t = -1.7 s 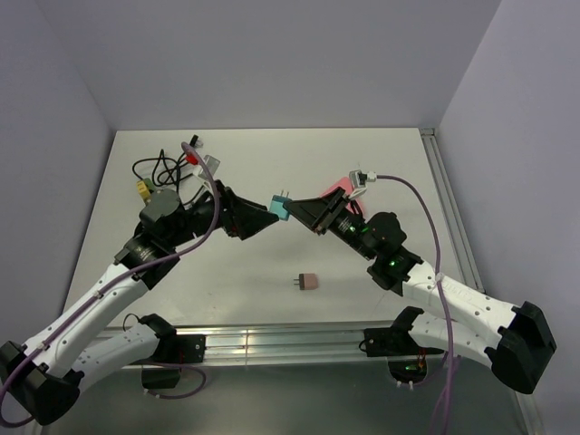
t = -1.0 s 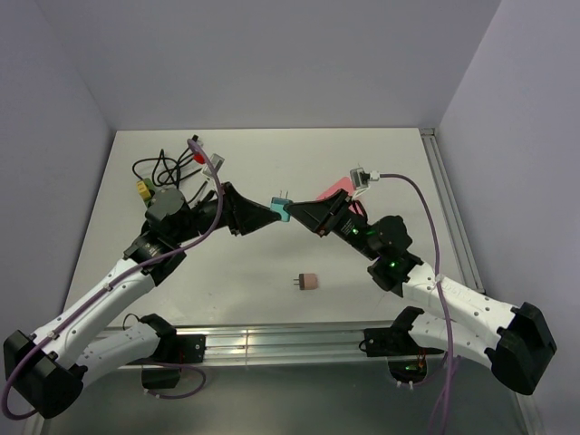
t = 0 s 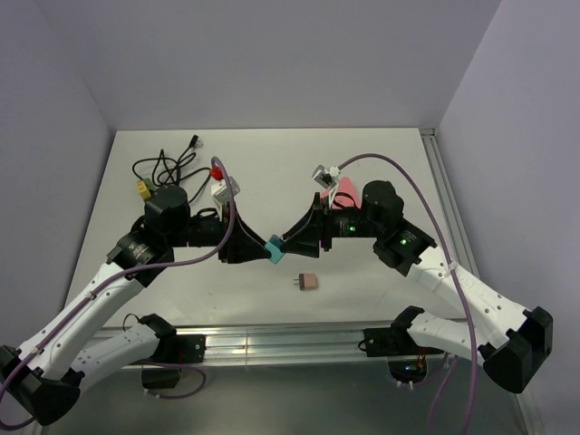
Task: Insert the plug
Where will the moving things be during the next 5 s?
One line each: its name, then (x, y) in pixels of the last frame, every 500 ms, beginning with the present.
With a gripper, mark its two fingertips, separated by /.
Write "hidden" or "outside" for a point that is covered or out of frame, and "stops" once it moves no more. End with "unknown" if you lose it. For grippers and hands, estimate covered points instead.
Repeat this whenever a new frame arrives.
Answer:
teal plug adapter: (275, 248) (275, 249) (276, 238) (269, 228) (267, 220) (265, 219) (258, 214) (235, 196) (188, 196) (155, 199) (146, 202)
robot's left gripper: (268, 246)/(270, 252) (269, 248)/(270, 253) (261, 227)/(270, 246) (259, 218)/(264, 232) (261, 216)/(265, 227) (266, 216)/(267, 222) (266, 217)/(267, 220) (230, 195)/(236, 193) (184, 202)/(192, 200) (144, 197)/(152, 193) (141, 202)/(148, 199)
robot's right gripper: (280, 247)/(284, 237) (279, 249)/(279, 246) (283, 239)/(283, 234) (276, 230)/(276, 226) (272, 223)/(273, 219) (270, 222)/(270, 218) (268, 225)/(270, 216) (289, 225)/(304, 218) (288, 254)/(302, 247) (290, 265)/(304, 256) (290, 266)/(304, 255)

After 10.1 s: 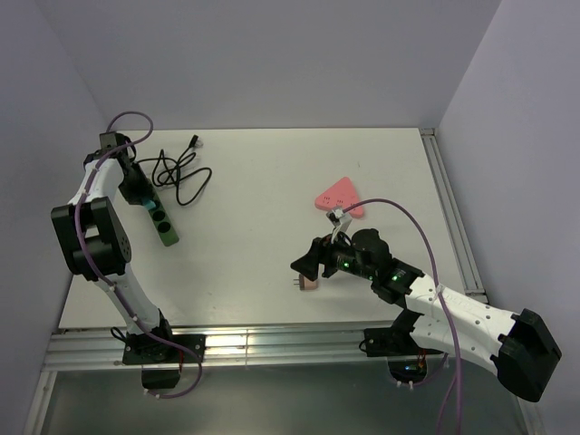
robot's left gripper: (145, 203)/(152, 199) (143, 203)/(150, 200) (144, 203)/(151, 199) (145, 202)/(152, 199) (146, 203)/(153, 200) (144, 203)/(151, 200) (142, 212)/(156, 206) (135, 222)/(162, 209) (146, 196)/(173, 179) (190, 207)/(208, 193) (216, 217)/(219, 205)
robot's right gripper: (291, 264)/(306, 256) (292, 264)/(307, 255) (292, 263)/(307, 255) (292, 263)/(307, 255) (293, 263)/(308, 255) (293, 262)/(308, 254) (294, 261)/(308, 253) (294, 260)/(308, 252) (297, 260)/(313, 254) (307, 265)/(326, 263) (301, 271)/(321, 271)

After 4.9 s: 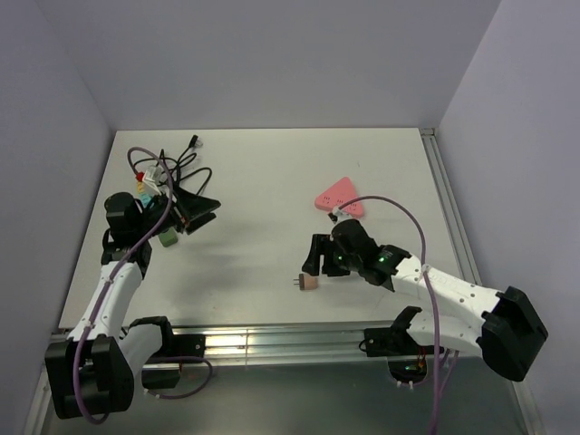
pink-brown plug adapter: (307, 282) (307, 282) (304, 282) (298, 283) (297, 276) (301, 260) (307, 254) (305, 250) (302, 251) (297, 251) (285, 254)
robot's left gripper: (214, 215)/(219, 203) (221, 227)/(225, 216) (224, 232)/(229, 222) (231, 230)/(241, 226) (261, 243)/(275, 243) (277, 243)/(292, 249) (287, 245)/(302, 254) (293, 249)/(306, 257) (297, 249)/(307, 254) (297, 251)/(303, 254) (282, 253)/(286, 257)
robot's right gripper: (303, 268)/(322, 268) (298, 275)/(320, 274) (298, 277)/(318, 276) (289, 276)/(303, 276) (288, 271)/(300, 272) (303, 250)/(311, 252) (307, 245)/(315, 248) (306, 241)/(313, 244) (301, 244)/(309, 247) (297, 246)/(308, 247) (305, 258)/(315, 254)

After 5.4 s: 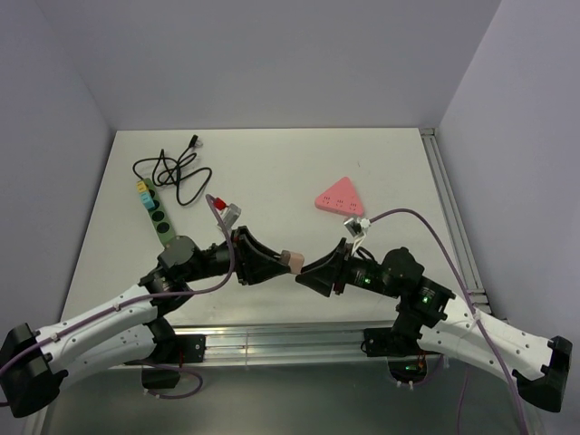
pink-brown plug adapter: (292, 262) (295, 265) (291, 274) (290, 279) (289, 281) (287, 274) (285, 267) (286, 273) (286, 280) (286, 285) (284, 280)
robot's left gripper: (289, 261)/(289, 266) (292, 265)/(292, 270) (289, 273)/(290, 279) (286, 280)/(287, 286) (286, 278)/(286, 284) (274, 258)/(280, 273) (278, 260)/(279, 261) (282, 264)/(283, 266) (281, 274)/(282, 278) (282, 277)/(283, 281) (275, 258)/(281, 274)
robot's right gripper: (295, 277)/(300, 270) (295, 282)/(298, 273) (298, 276)/(305, 263) (288, 289)/(292, 274) (287, 287)/(289, 278) (285, 279)/(287, 271) (282, 273)/(284, 266) (285, 280)/(288, 268) (286, 280)/(288, 269) (284, 282)/(284, 277) (284, 278)/(284, 271)

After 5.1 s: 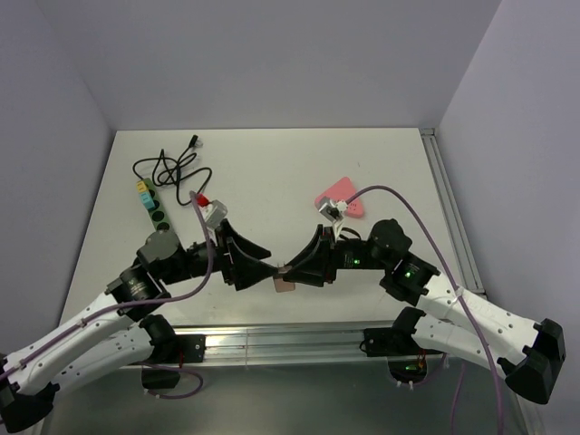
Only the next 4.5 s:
pink-brown plug adapter: (284, 279) (276, 251) (269, 239) (266, 239) (267, 242) (273, 254) (277, 264) (281, 272) stops
robot's left gripper: (270, 252)/(277, 268) (253, 243)/(258, 252) (258, 240)/(262, 248) (261, 240)/(262, 243) (261, 244)/(263, 247) (268, 256)/(270, 261) (274, 265)/(275, 270) (274, 270)/(275, 276) (274, 272)/(274, 278) (271, 262)/(273, 280)
robot's right gripper: (283, 274)/(283, 268) (279, 242)/(279, 238) (272, 231)/(272, 228) (268, 232)/(267, 229) (266, 240)/(266, 234) (271, 257)/(272, 246) (282, 272)/(281, 261) (285, 276)/(283, 267) stops

